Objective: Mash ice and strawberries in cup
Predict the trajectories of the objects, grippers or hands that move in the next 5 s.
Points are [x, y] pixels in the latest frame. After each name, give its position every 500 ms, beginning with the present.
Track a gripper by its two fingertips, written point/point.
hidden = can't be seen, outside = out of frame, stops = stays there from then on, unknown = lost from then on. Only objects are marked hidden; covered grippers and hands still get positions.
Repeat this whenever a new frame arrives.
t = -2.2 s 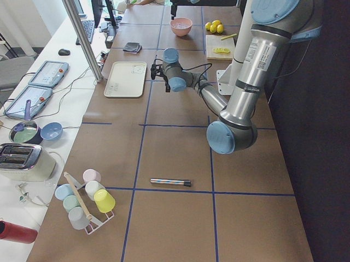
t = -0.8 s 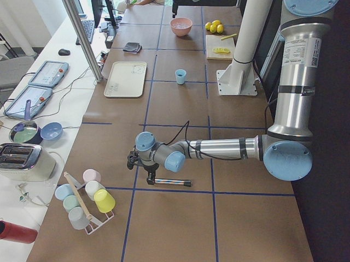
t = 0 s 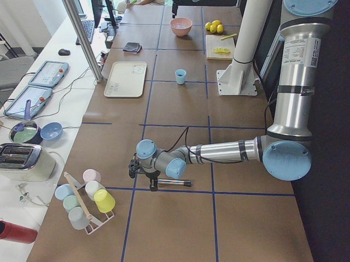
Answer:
steel muddler with black tip: [171, 182] [171, 182] [171, 182] [171, 181] [170, 159] [172, 122] [175, 83] [179, 59] [180, 53] [178, 54] [178, 58]
robot's left gripper: [156, 189]/[157, 175] [156, 189]/[157, 176] [157, 187]/[158, 175] [158, 184]/[158, 179] [158, 162]/[159, 157] [157, 110]/[159, 106] [166, 70]/[169, 67] [172, 49]/[175, 47] [175, 42]/[178, 40] [173, 45]/[176, 43] [174, 48]/[177, 47]

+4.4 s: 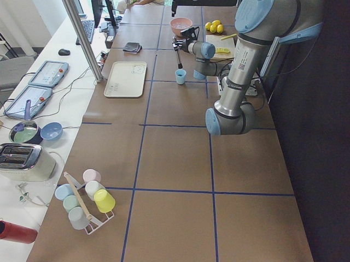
steel muddler with black tip: [178, 53] [178, 57] [178, 60] [179, 62] [180, 64] [180, 63] [175, 56] [168, 56] [160, 67] [154, 94] [161, 128]
robot's left gripper: [173, 43]/[176, 42] [173, 47]/[177, 46] [175, 52]/[178, 51] [176, 57]/[179, 55] [176, 57]/[179, 55] [176, 52]/[179, 50] [171, 43]/[175, 42] [160, 49]/[163, 48] [149, 66]/[152, 65] [143, 91]/[146, 89] [146, 123]/[149, 120]

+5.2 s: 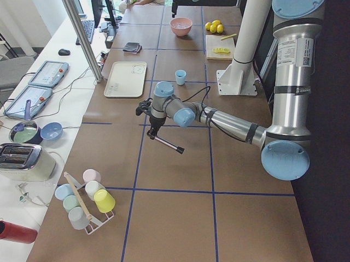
steel muddler with black tip: [166, 143] [169, 155] [171, 168] [173, 178] stops
robot's left gripper: [152, 137]/[154, 134] [158, 163]/[160, 159] [159, 175]/[160, 171] [160, 181]/[161, 177] [160, 181]/[160, 177] [160, 181]/[161, 177] [161, 180]/[162, 176] [161, 180]/[162, 175] [160, 179]/[163, 166] [159, 163]/[163, 148] [152, 177]/[158, 159]

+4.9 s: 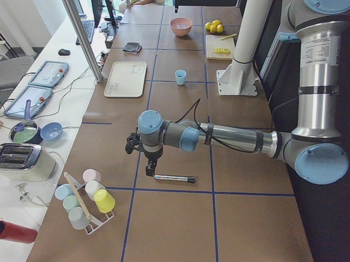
robot's left gripper: [153, 174]/[158, 157] [153, 182]/[156, 162] [156, 182]/[159, 162] [162, 185]/[165, 166] [164, 187]/[167, 168] [164, 187]/[168, 167] [164, 184]/[167, 165] [164, 182]/[167, 163] [167, 182]/[171, 163] [170, 181]/[174, 161] [173, 183]/[176, 163]
robot's right gripper: [177, 14]/[178, 10] [180, 11]/[179, 7] [180, 11]/[179, 7] [179, 10]/[179, 6] [180, 10]/[179, 6] [183, 7]/[181, 4] [186, 4]/outside [186, 4]/outside [186, 4]/outside stops

